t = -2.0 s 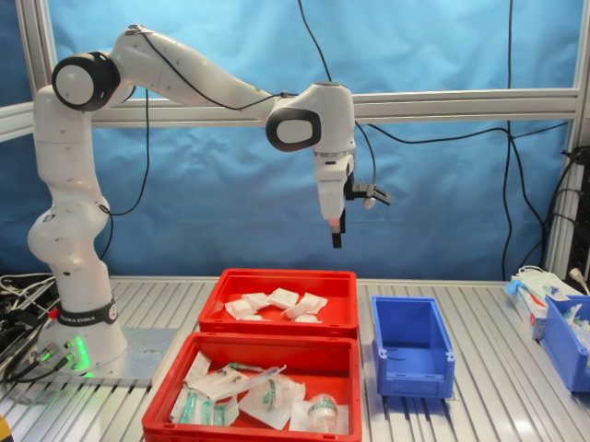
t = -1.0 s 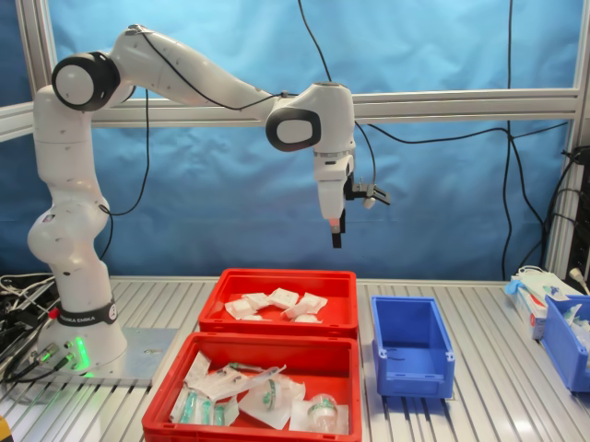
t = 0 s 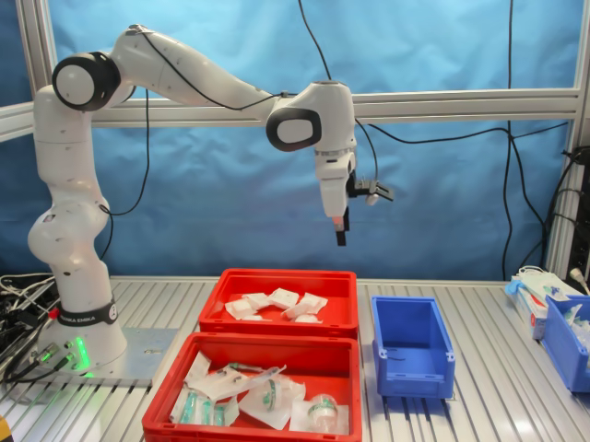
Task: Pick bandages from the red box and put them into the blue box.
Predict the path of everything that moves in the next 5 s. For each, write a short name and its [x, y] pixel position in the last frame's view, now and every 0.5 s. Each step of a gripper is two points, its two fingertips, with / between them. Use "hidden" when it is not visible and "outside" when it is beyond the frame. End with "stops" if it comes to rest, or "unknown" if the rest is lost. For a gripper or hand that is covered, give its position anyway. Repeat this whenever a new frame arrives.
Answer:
gripper: [341, 238]/[345, 225] [347, 230]/[348, 218] [349, 236]/[348, 224] [348, 258]/[347, 246] [339, 274]/[338, 261] [328, 288]/[326, 274] [319, 297]/[317, 283] [313, 309]/[310, 294] [309, 308]/[304, 294] [303, 311]/[299, 297] [302, 312]/[298, 298]

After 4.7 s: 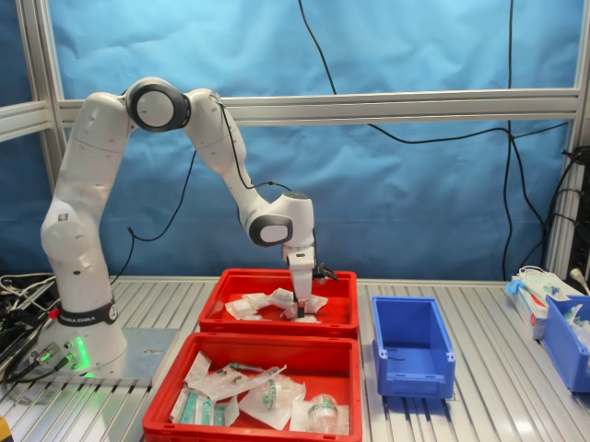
white bandage packet: [295, 310] [294, 310] [293, 310] [292, 307] [292, 305] [295, 298] [307, 271] [334, 251] [366, 233] [383, 238] [391, 260]
white bandage packet: [306, 320] [304, 320] [302, 320] [301, 319] [301, 317] [303, 308] [316, 278] [347, 259] [382, 241] [401, 247] [408, 268]
gripper: [302, 312]/[298, 298] [300, 312]/[297, 298] [300, 312]/[296, 298] [299, 309]/[296, 301] [298, 306]/[297, 303] [298, 305]/[297, 303] [309, 275]/[309, 273] [350, 230]/[350, 228] [378, 217]/[378, 216] [393, 247]/[393, 246] [395, 271]/[395, 269]

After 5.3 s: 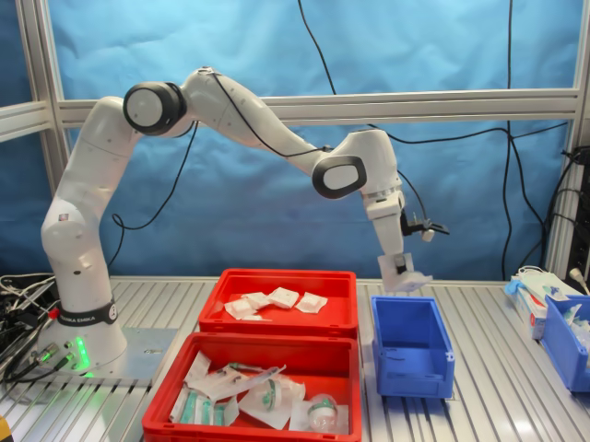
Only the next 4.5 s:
white bandage packet: [395, 273] [402, 273] [407, 290] [407, 357] stops
white bandage packet: [412, 281] [419, 281] [423, 299] [419, 371] stops
gripper: [402, 272]/[402, 271] [413, 271]/[413, 269] [414, 272]/[414, 270] [416, 271]/[416, 267] [416, 272]/[416, 265] [417, 273]/[416, 264] [415, 274]/[414, 265] [410, 259]/[409, 250] [392, 245]/[392, 234] [367, 233]/[369, 221]

